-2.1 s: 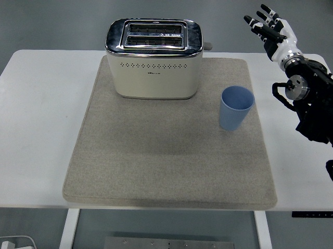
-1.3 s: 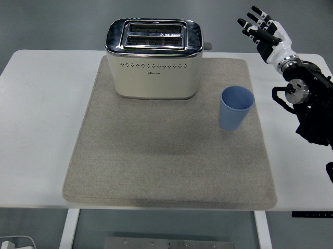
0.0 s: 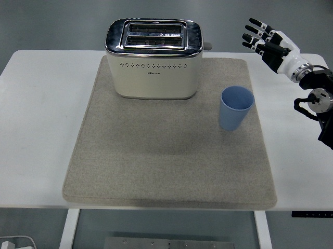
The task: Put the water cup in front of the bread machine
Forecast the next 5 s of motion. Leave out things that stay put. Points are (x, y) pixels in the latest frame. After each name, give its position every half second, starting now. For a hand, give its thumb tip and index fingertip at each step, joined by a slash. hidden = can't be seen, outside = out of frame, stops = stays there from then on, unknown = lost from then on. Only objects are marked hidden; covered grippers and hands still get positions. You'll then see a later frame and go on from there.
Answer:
black and white robot hand: (243, 36)/(250, 20) (243, 60)/(247, 37) (254, 77)/(256, 55) (270, 76)/(273, 54) (286, 79)/(293, 57) (289, 92)/(296, 67) (278, 110)/(284, 81) (264, 118)/(270, 87) (252, 119)/(258, 88) (244, 119)/(251, 88) (240, 117)/(246, 86)

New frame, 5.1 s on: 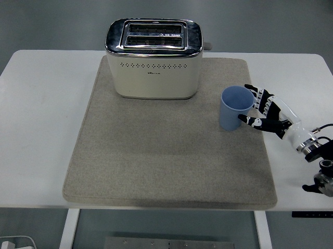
blue plastic cup: (236, 107) (236, 107) (235, 107) (232, 106) (224, 104) (206, 102) (184, 99) (165, 101) (160, 103) (159, 104) (162, 104)
black and white robot hand: (239, 116)/(245, 86) (232, 117)/(239, 86) (228, 117)/(235, 88) (223, 116)/(232, 91) (215, 112)/(223, 88) (198, 110)/(205, 86) (176, 108)/(182, 83) (157, 110)/(163, 85) (152, 112)/(158, 87) (151, 113)/(157, 88) (152, 113)/(158, 80)

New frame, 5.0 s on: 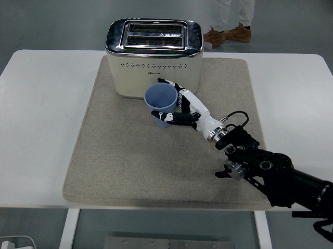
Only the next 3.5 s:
blue plastic cup: (162, 104) (162, 105) (166, 104) (170, 103) (172, 103) (174, 103) stops
black and white robot hand: (152, 113)/(158, 80) (151, 114)/(158, 80) (160, 112)/(166, 80) (170, 111)/(176, 81) (183, 108)/(189, 79) (205, 102)/(212, 73) (215, 91)/(224, 65) (225, 86)/(235, 63)

